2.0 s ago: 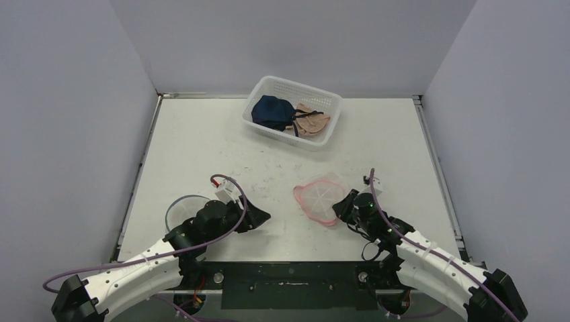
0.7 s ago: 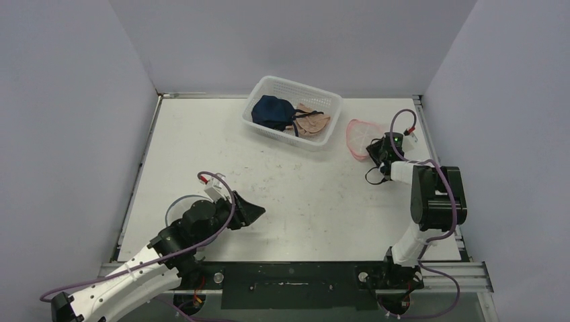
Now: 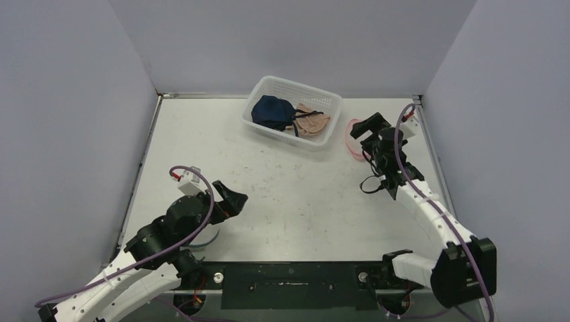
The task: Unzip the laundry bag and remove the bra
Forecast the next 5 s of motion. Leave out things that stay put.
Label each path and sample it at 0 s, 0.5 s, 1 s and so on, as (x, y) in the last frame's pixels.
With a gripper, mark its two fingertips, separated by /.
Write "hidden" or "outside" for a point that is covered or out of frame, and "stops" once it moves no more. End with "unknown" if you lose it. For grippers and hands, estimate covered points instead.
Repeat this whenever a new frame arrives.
blue-trimmed white mesh laundry bag: (193, 221) (193, 221) (193, 221) (194, 222) (202, 223) (247, 206) (278, 215) (288, 217) (290, 215) (287, 214) (279, 204)
robot's left gripper: (224, 203)/(246, 195) (176, 210)/(202, 194) (159, 208)/(188, 190) (173, 209)/(200, 194) (176, 209)/(202, 195) (207, 203)/(231, 194) (243, 205)/(265, 201) (254, 200)/(275, 199) (267, 228)/(281, 227) (276, 224)/(280, 222) (269, 213)/(270, 212)
robot's right gripper: (355, 125)/(373, 141) (297, 201)/(317, 199) (268, 225)/(286, 220) (212, 222)/(226, 220) (216, 227)/(218, 227) (261, 201)/(263, 200) (302, 216)/(304, 216) (308, 219)/(309, 219) (309, 219)/(311, 219) (300, 225)/(302, 225) (300, 201)/(323, 199)

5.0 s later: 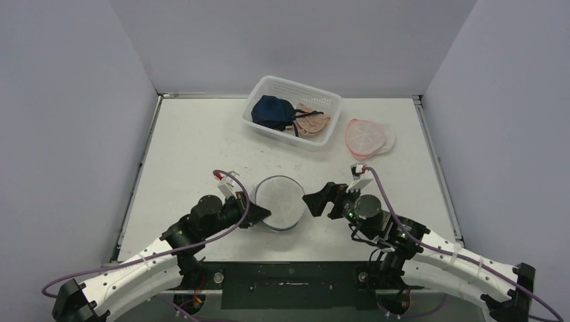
blue-trimmed white mesh laundry bag: (279, 204) (294, 215) (297, 220) (301, 213) (304, 193) (301, 197) (301, 200) (301, 202) (292, 197) (277, 183) (271, 187)
robot's left gripper: (269, 212)/(270, 212) (281, 218)/(281, 219) (282, 223)/(283, 224) (276, 205)/(286, 219) (269, 219)/(280, 217) (278, 217)/(287, 208) (284, 211)/(288, 205) (285, 211)/(290, 205) (282, 204)/(283, 204) (268, 183)/(270, 182) (260, 188)/(262, 188)
robot's right gripper: (303, 197)/(326, 195) (310, 200)/(328, 191) (309, 212)/(318, 202) (311, 206)/(313, 205) (310, 190)/(311, 190) (312, 193)/(313, 194) (315, 195)/(316, 196) (315, 196)/(315, 197) (313, 196)/(318, 200) (319, 195)/(333, 192) (286, 223)/(294, 213)

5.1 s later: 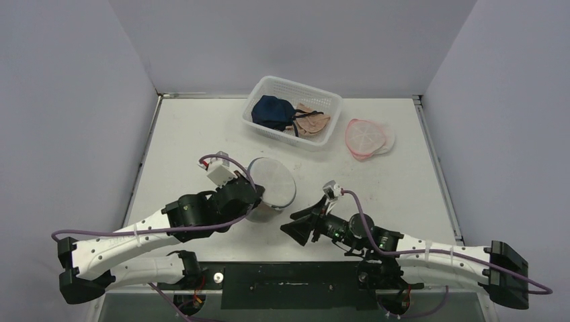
blue-trimmed white mesh laundry bag: (271, 188) (272, 188) (273, 188) (273, 188) (273, 189) (281, 191) (297, 196) (303, 202) (293, 202) (290, 203) (288, 204)
robot's left gripper: (261, 188)/(262, 187) (263, 189)/(265, 188) (264, 188)/(266, 187) (264, 189)/(265, 188) (264, 189)/(265, 188) (264, 193)/(265, 192) (285, 195)/(287, 195) (276, 198)/(291, 192) (261, 233)/(278, 222) (275, 222)/(280, 215) (276, 215)/(277, 214)
robot's right gripper: (282, 225)/(290, 215) (274, 218)/(282, 210) (274, 213)/(280, 208) (276, 211)/(279, 208) (278, 209)/(279, 208) (289, 209)/(291, 208) (305, 223)/(307, 222) (299, 231)/(301, 230) (283, 229)/(285, 228) (278, 233)/(280, 231) (285, 230)/(286, 228)

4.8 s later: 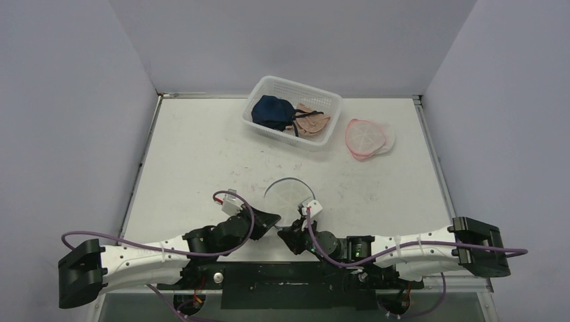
blue-trimmed white mesh laundry bag: (289, 204) (291, 202) (302, 203) (308, 206) (299, 203) (295, 202) stops
robot's left gripper: (278, 217)/(279, 215) (275, 214)/(276, 213) (291, 199)/(292, 199) (287, 200)/(301, 198) (258, 214)/(276, 207) (263, 227)/(279, 215) (272, 216)/(275, 213) (274, 213)/(275, 212) (276, 209)/(277, 208) (286, 192)/(288, 192) (267, 206)/(283, 198)
robot's right gripper: (279, 232)/(280, 231) (297, 227)/(299, 226) (303, 230)/(305, 229) (295, 235)/(297, 234) (288, 229)/(289, 227) (279, 231)/(281, 230) (278, 231)/(280, 230) (287, 227)/(289, 226) (304, 224)/(306, 223) (297, 228)/(299, 227) (285, 229)/(287, 227)

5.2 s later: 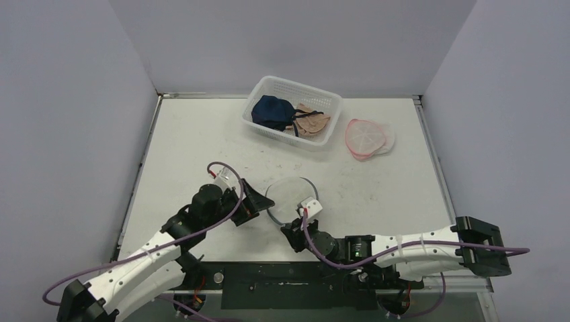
blue-trimmed white mesh laundry bag: (292, 203) (289, 203) (288, 204) (288, 205) (295, 204) (301, 203) (293, 205) (286, 205) (285, 207) (290, 208) (307, 202)
robot's left gripper: (258, 212)/(273, 202) (262, 230)/(277, 216) (271, 215)/(273, 212) (271, 213)/(272, 212) (276, 209)/(277, 209) (285, 197)/(294, 192) (257, 214)/(274, 207) (265, 223)/(278, 214) (273, 215)/(274, 214) (274, 212)/(275, 212) (290, 202)/(295, 200)
robot's right gripper: (282, 227)/(284, 226) (276, 229)/(278, 228) (275, 230)/(277, 228) (282, 227)/(284, 225) (299, 225)/(301, 224) (294, 230)/(296, 229) (284, 231)/(286, 230) (272, 234)/(274, 232) (272, 232)/(274, 231) (294, 228)/(296, 227) (304, 227)/(307, 226)

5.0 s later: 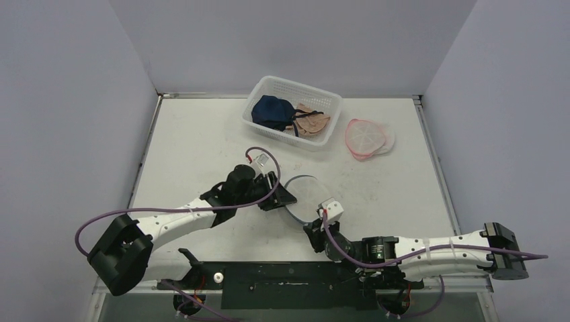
blue-trimmed white mesh laundry bag: (308, 201) (297, 201) (290, 202) (286, 202) (289, 201) (301, 199) stops
robot's left gripper: (289, 202)/(296, 199) (269, 210)/(285, 205) (276, 223)/(290, 215) (277, 214)/(279, 213) (276, 211)/(277, 210) (286, 206)/(287, 205) (284, 205)/(298, 200) (258, 225)/(275, 218) (264, 218)/(278, 208) (267, 209)/(276, 201) (278, 204)/(280, 202)
robot's right gripper: (304, 227)/(306, 226) (293, 226)/(295, 224) (280, 228)/(282, 227) (279, 227)/(281, 226) (291, 224)/(293, 223) (306, 223)/(308, 222) (297, 228)/(299, 226) (281, 225)/(283, 223) (276, 223)/(278, 222) (281, 223)/(283, 222) (281, 222)/(283, 221)

